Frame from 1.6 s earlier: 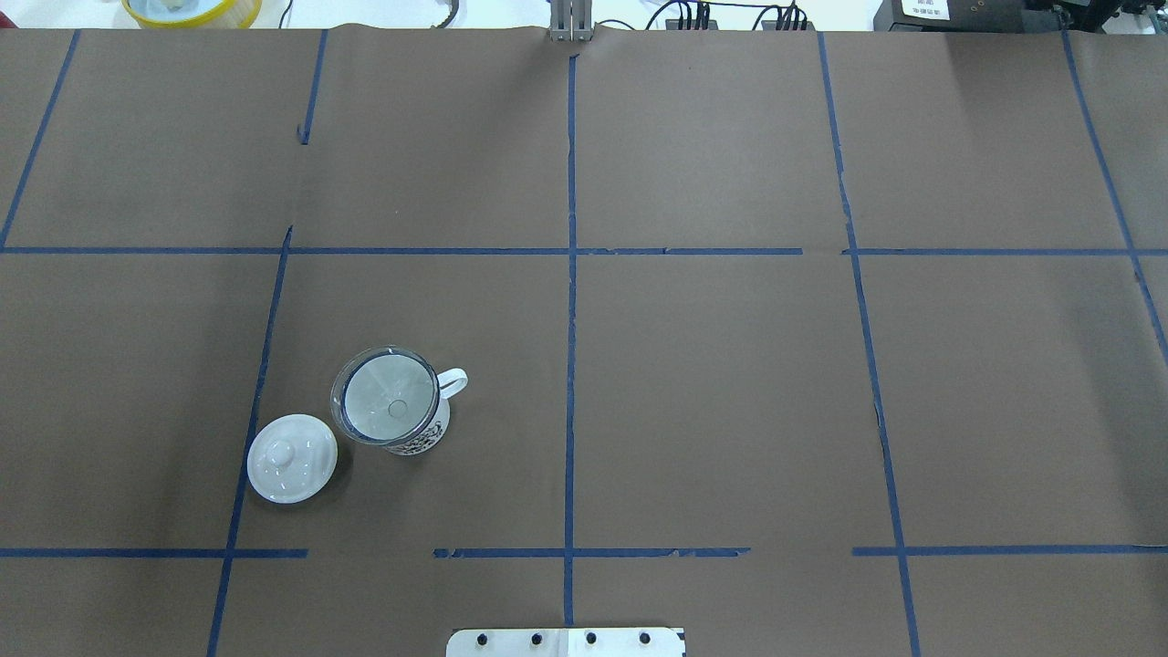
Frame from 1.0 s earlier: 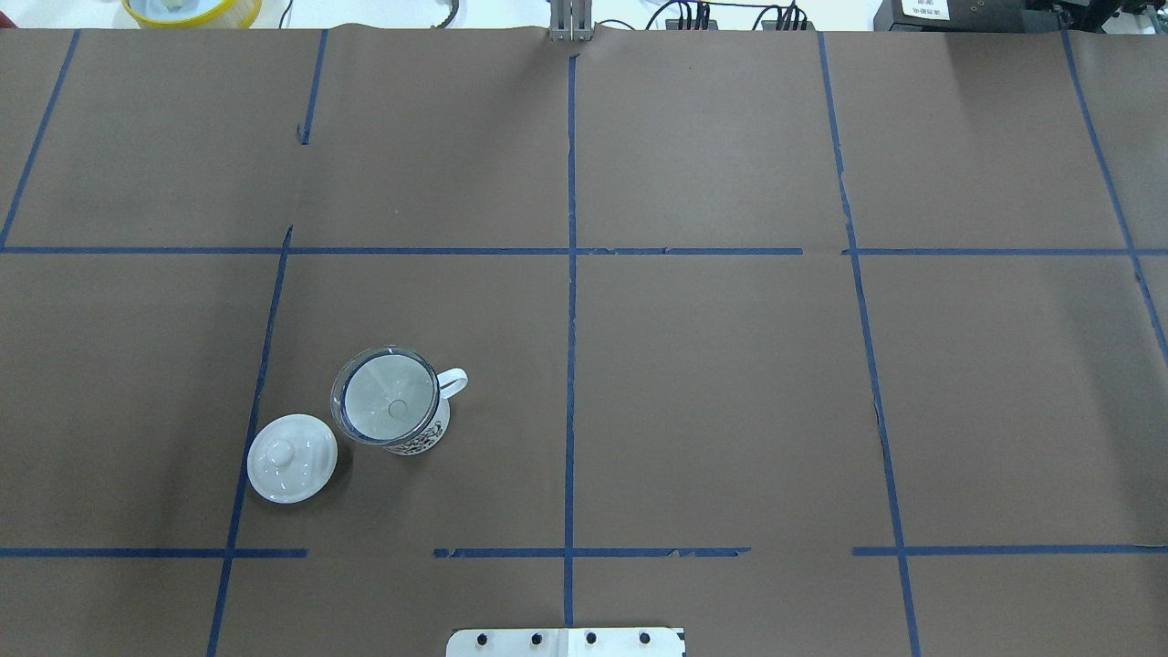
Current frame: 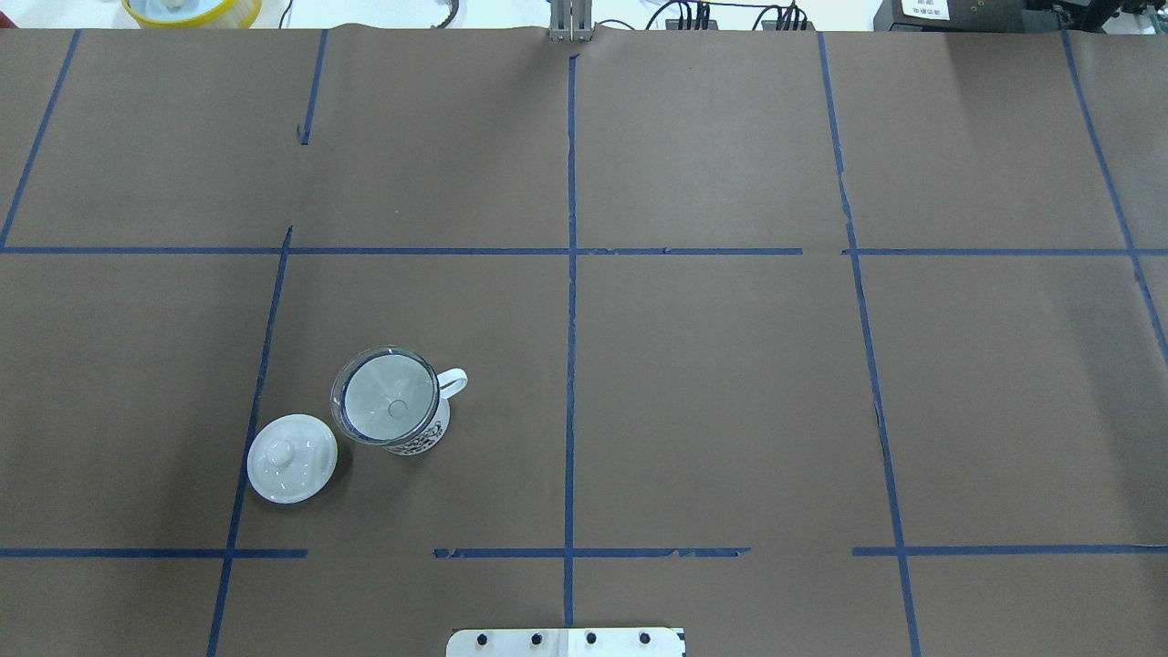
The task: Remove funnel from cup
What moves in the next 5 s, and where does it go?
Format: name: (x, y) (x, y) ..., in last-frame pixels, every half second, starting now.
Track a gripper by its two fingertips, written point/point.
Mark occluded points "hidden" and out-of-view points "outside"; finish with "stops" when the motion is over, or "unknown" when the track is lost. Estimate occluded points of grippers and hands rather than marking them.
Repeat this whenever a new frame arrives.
robot's left gripper: outside outside (3, 258)/(82, 226) (233, 329)/(307, 286) (358, 384)/(428, 341) (393, 400)/(456, 361) (408, 393)/(452, 366) (407, 381)/(448, 360) (411, 378)/(446, 363) (418, 376)/(439, 367) (427, 374)/(430, 373)

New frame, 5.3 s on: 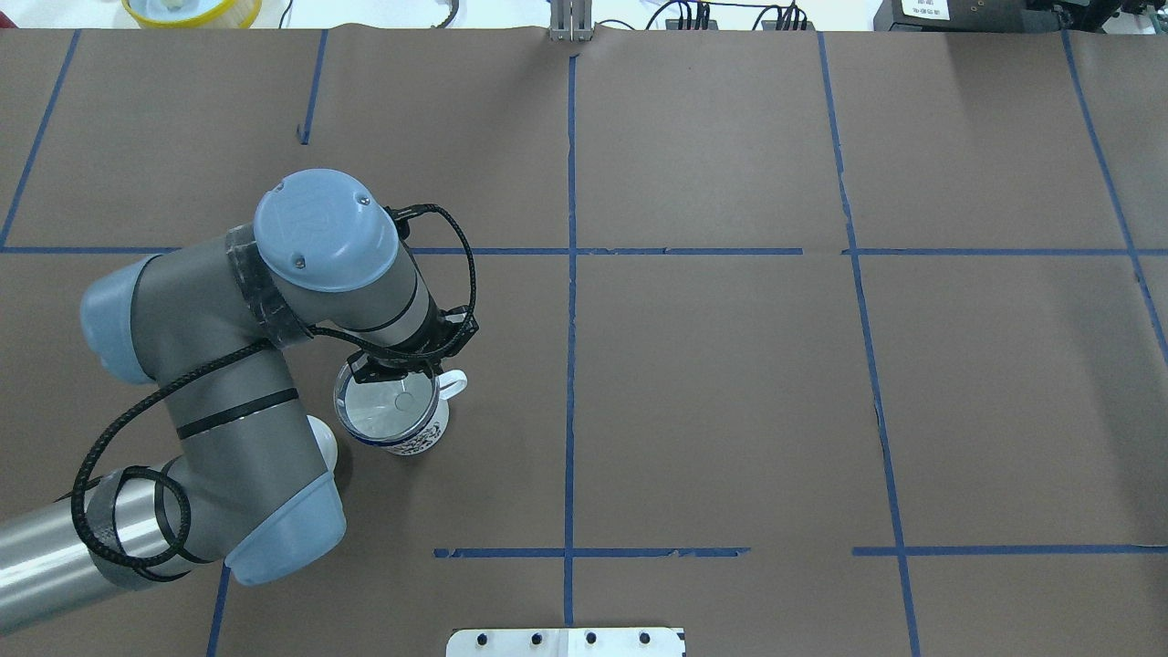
clear glass funnel: (385, 391) (363, 341) (340, 245) (369, 184) (375, 160) (377, 162) (385, 178) stops
robot's left gripper: (431, 369)/(434, 367) (410, 310)/(413, 308) (378, 203)/(381, 201) (395, 137)/(397, 134) (381, 107)/(381, 105) (377, 122)/(378, 120) (384, 139)/(385, 136) (383, 158)/(391, 132) (370, 188)/(398, 136) (310, 246)/(367, 208) (209, 349)/(277, 308)

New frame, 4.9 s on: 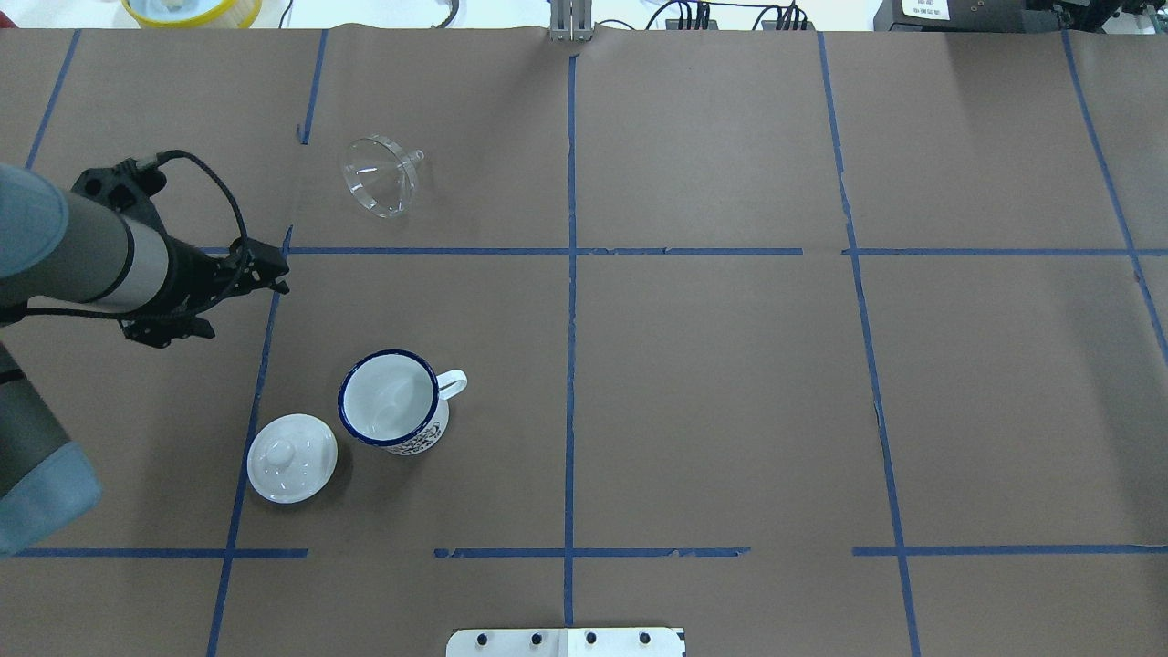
white round lid: (292, 458) (292, 458) (292, 458) (292, 458) (292, 458) (292, 458) (293, 457) (292, 455) (311, 442) (335, 425) (359, 409)
robot's left gripper: (217, 324)/(285, 285) (229, 447)/(296, 401) (247, 473)/(310, 428) (254, 463)/(311, 423) (263, 460)/(311, 426) (264, 469)/(313, 433) (273, 470)/(309, 444) (276, 464)/(300, 446) (261, 458)/(286, 439) (270, 439)/(296, 417) (340, 418)/(366, 398)

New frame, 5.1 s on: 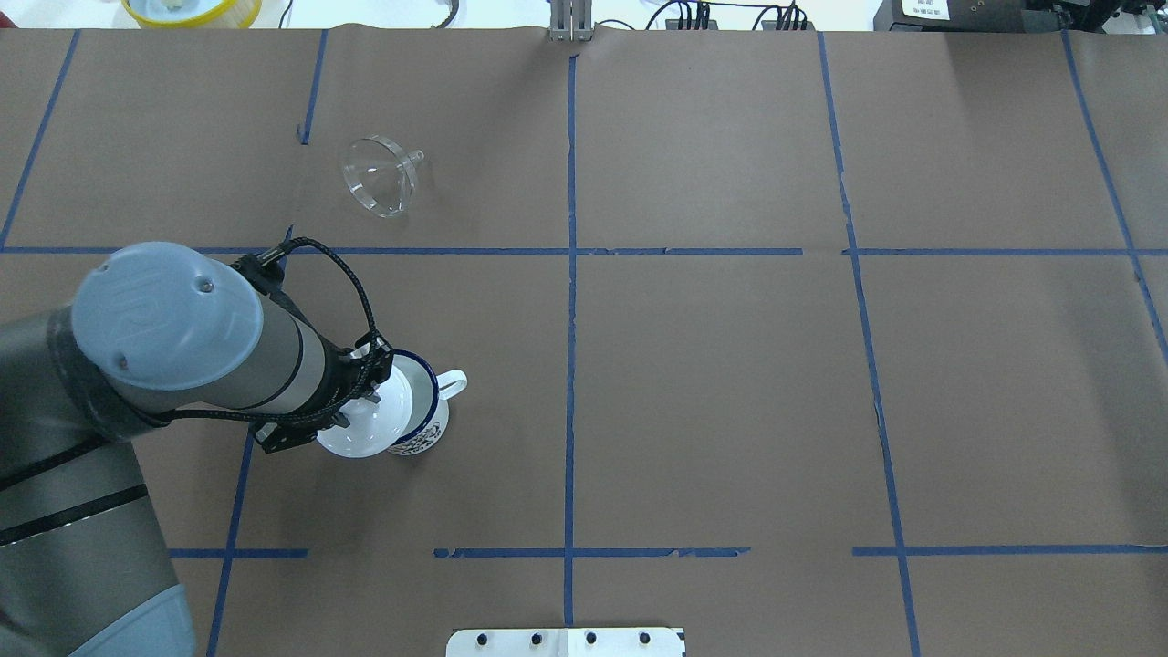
white round lid: (361, 407) (380, 403) stops
robot's left gripper: (343, 417)/(369, 397) (365, 411)/(391, 392) (367, 408)/(392, 389) (367, 407)/(393, 389) (367, 407)/(393, 389) (370, 406)/(396, 387) (370, 406)/(396, 387) (372, 405)/(397, 387) (359, 410)/(406, 378) (325, 381)/(400, 341) (175, 271)/(263, 251)

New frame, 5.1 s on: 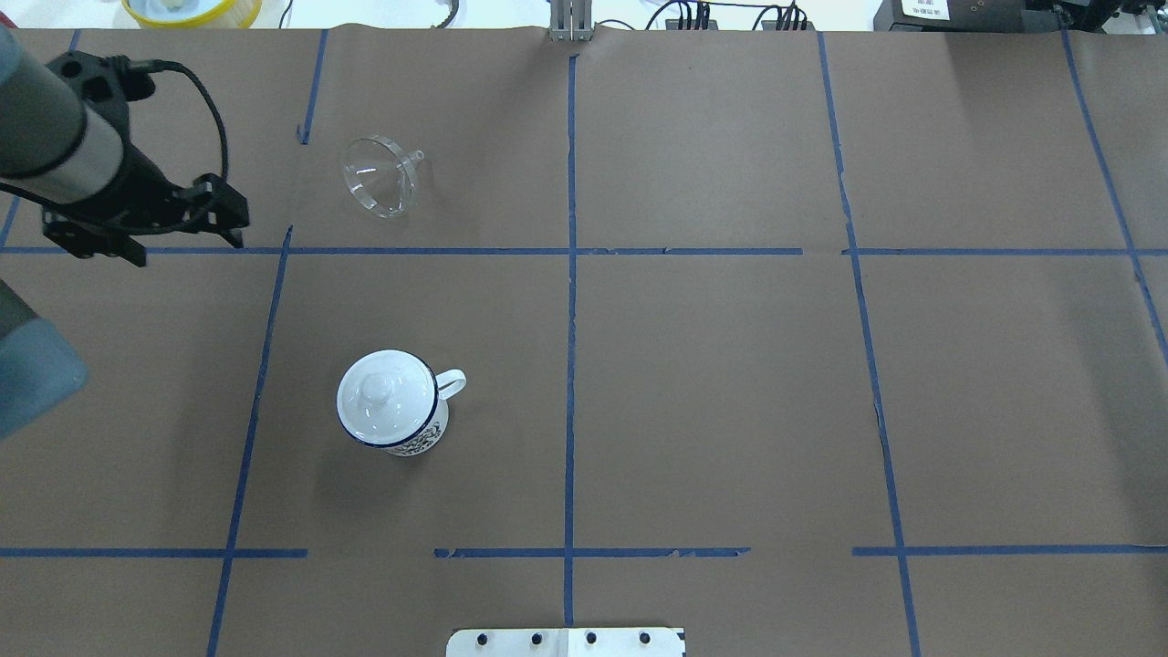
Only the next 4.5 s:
robot's left gripper: (151, 261)/(239, 243) outside outside outside outside outside stops

